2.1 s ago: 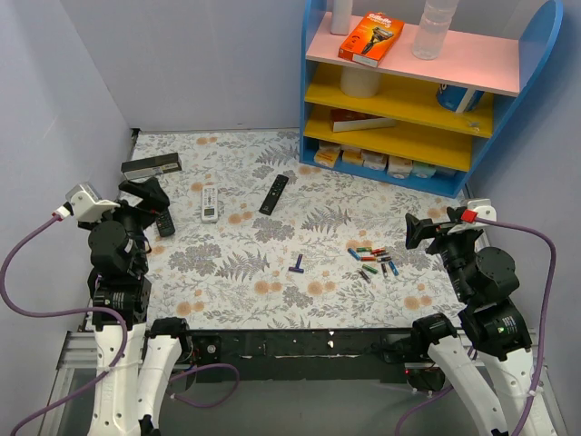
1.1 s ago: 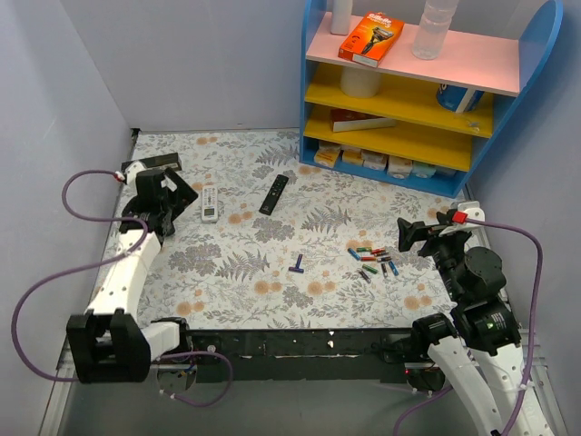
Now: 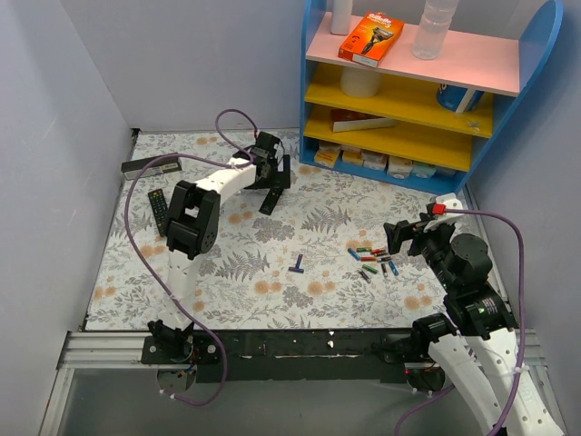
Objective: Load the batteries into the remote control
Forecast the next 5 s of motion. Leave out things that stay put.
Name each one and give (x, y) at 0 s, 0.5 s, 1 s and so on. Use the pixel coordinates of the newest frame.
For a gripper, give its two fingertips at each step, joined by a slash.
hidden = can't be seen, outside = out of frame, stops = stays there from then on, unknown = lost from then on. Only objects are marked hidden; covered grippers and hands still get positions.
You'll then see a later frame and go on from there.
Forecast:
slim black remote control: (274, 194) (272, 200) (266, 221) (265, 232) (282, 217) (295, 205) (296, 202) (293, 228) (290, 253) stops
black battery cover: hidden hidden hidden (264, 247) (283, 234) (297, 223) (299, 220) (303, 230) (307, 240) (332, 236) (337, 230)
purple-blue battery: (299, 261) (299, 261) (299, 261) (299, 261) (299, 261) (299, 261) (299, 261) (300, 262) (301, 263) (307, 271) (307, 270)
purple-blue battery: (296, 270) (296, 270) (296, 270) (296, 270) (296, 270) (296, 270) (296, 270) (300, 273) (305, 276) (319, 294) (330, 306)
robot's left gripper: (256, 188)/(284, 188) (265, 193)/(280, 194) (252, 229)/(264, 228) (261, 228)/(272, 224) (284, 214)/(291, 210) (297, 206)/(301, 203) (293, 208)/(304, 202) (281, 200)/(301, 192) (268, 217)/(291, 206) (251, 244)/(278, 234) (246, 253)/(275, 246)
robot's right gripper: (386, 222)/(418, 214) (382, 224)/(415, 215) (364, 235)/(391, 224) (333, 242)/(350, 235) (300, 244)/(308, 238) (290, 237)/(292, 231) (289, 234)/(291, 231) (286, 231)/(294, 225) (299, 245)/(308, 240) (330, 248)/(341, 245) (335, 233)/(347, 230)

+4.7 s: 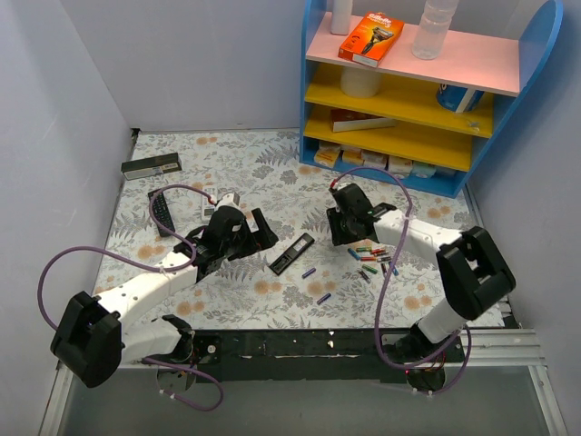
purple-blue battery: (309, 272) (306, 269) (302, 264) (299, 259) (315, 263) (341, 262) (356, 261) stops
purple-blue battery: (323, 298) (333, 310) (339, 318) (342, 322) (340, 319) (338, 316) stops
robot's left gripper: (249, 247)/(277, 237) (248, 255)/(277, 250) (269, 245)/(299, 249) (281, 236)/(309, 245) (278, 234)/(298, 238) (256, 245)/(275, 244) (243, 241)/(275, 235) (230, 246)/(259, 234) (225, 248)/(252, 236) (233, 255)/(256, 240) (252, 261)/(270, 243)
robot's right gripper: (334, 241)/(346, 238) (335, 233)/(349, 230) (338, 229)/(361, 223) (354, 246)/(377, 241) (355, 251)/(377, 246) (347, 256)/(366, 250) (329, 255)/(346, 245) (308, 252)/(318, 231) (306, 263)/(310, 243) (307, 263)/(310, 252) (310, 274)/(316, 265)

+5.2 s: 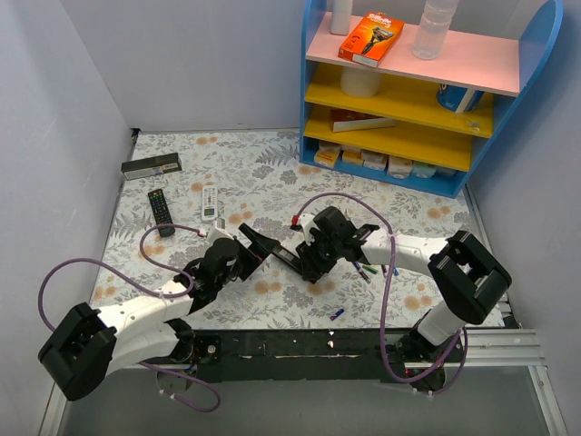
slim black remote control: (291, 261) (289, 265) (288, 262) (285, 254) (279, 244) (275, 246) (268, 253) (263, 256) (264, 258) (268, 257) (287, 236)
purple-blue battery: (337, 314) (337, 314) (337, 314) (337, 314) (337, 314) (337, 314) (337, 314) (337, 314) (338, 314) (328, 294) (317, 241)
robot's left gripper: (260, 259)/(278, 241) (269, 263)/(285, 246) (282, 258)/(287, 253) (285, 245)/(287, 243) (279, 231)/(282, 230) (276, 235)/(279, 234) (270, 242)/(273, 241) (263, 245)/(267, 244) (267, 248)/(270, 248) (269, 247)/(272, 246) (287, 229)/(290, 229)
robot's right gripper: (304, 276)/(311, 268) (295, 278)/(302, 272) (292, 276)/(300, 271) (292, 275)/(304, 265) (318, 277)/(335, 264) (339, 301)/(355, 295) (334, 311)/(346, 309) (338, 311)/(347, 313) (338, 308)/(343, 310) (333, 296)/(333, 296) (317, 230)/(317, 230)

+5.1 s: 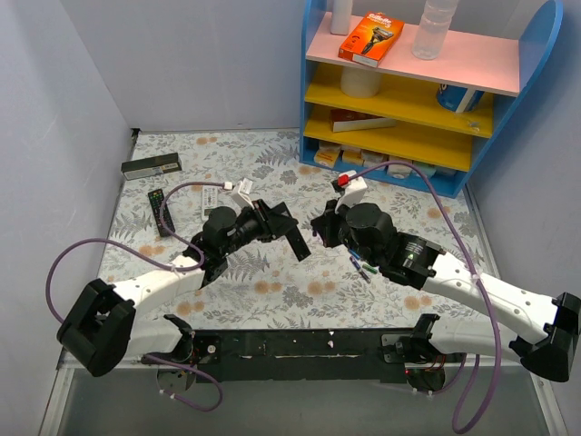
slim black remote control: (291, 232) (306, 220) stops
robot's left gripper: (294, 221)/(297, 220) (311, 208)/(313, 208) (314, 204)/(315, 204) (316, 201)/(317, 201) (316, 201)/(318, 200) (318, 201)/(319, 201) (316, 202)/(317, 201) stops
robot's right gripper: (315, 220)/(315, 220) (314, 215)/(314, 215) (312, 220)/(312, 220) (315, 221)/(315, 221) (316, 224)/(316, 224) (315, 224)/(317, 223) (314, 222)/(317, 221) (312, 225)/(317, 221) (306, 228)/(318, 220) (302, 231)/(318, 218) (303, 219)/(322, 204)

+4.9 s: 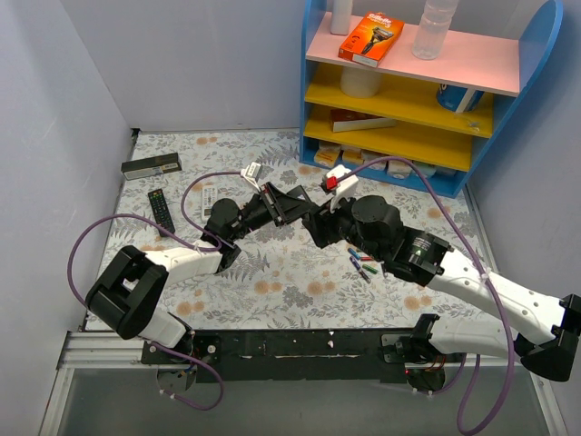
slim black remote control: (309, 216) (301, 215) (304, 218) (304, 221) (304, 219) (304, 217) (306, 214) (307, 210) (299, 211) (288, 230) (281, 240)
purple-blue battery: hidden (308, 231) (306, 235) (306, 238) (306, 237) (306, 236) hidden hidden hidden hidden (284, 256)
robot's left gripper: (315, 204)/(315, 203) (306, 205)/(307, 203) (311, 208)/(311, 207) (312, 211)/(312, 210) (312, 211)/(313, 210) (313, 209)/(313, 208) (314, 207)/(315, 206) (314, 202)/(315, 201) (312, 193)/(313, 192) (292, 221)/(295, 220) (283, 231)/(286, 230)
robot's right gripper: (303, 220)/(323, 206) (302, 215)/(318, 193) (305, 238)/(307, 219) (305, 237)/(305, 223) (303, 237)/(303, 224) (302, 235)/(302, 227) (303, 234)/(303, 228) (303, 231)/(303, 226) (304, 242)/(304, 231) (318, 239)/(331, 212) (349, 249)/(359, 243)

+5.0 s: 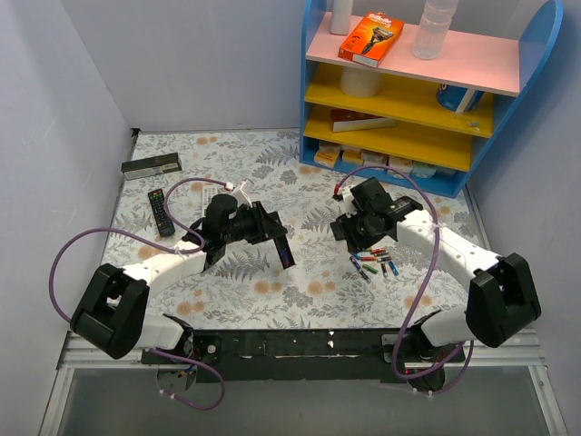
slim black remote control: (281, 240) (280, 242) (279, 243) (279, 245) (281, 248) (285, 238) (289, 234) (291, 234) (292, 234) (295, 236) (297, 236)
purple-blue battery: (355, 263) (355, 263) (355, 263) (350, 258) (337, 246) (310, 249) (302, 247) (303, 248) (305, 248) (307, 250) (310, 251)
purple-blue battery: (284, 256) (282, 258) (282, 260) (283, 261) (286, 263) (292, 254) (296, 249) (298, 250) (300, 250) (303, 251) (306, 252)
robot's left gripper: (283, 231)/(286, 230) (282, 233)/(286, 232) (281, 234)/(285, 233) (283, 233)/(286, 232) (283, 238)/(286, 236) (287, 228)/(289, 227) (291, 223)/(293, 221) (295, 224)/(296, 223) (296, 223)/(297, 222) stops
robot's right gripper: (349, 249)/(359, 243) (355, 261)/(360, 259) (354, 264)/(359, 262) (355, 267)/(358, 266) (340, 253)/(341, 252) (314, 253)/(315, 252) (306, 255)/(307, 254) (307, 255)/(309, 254) (308, 254)/(310, 254) stops

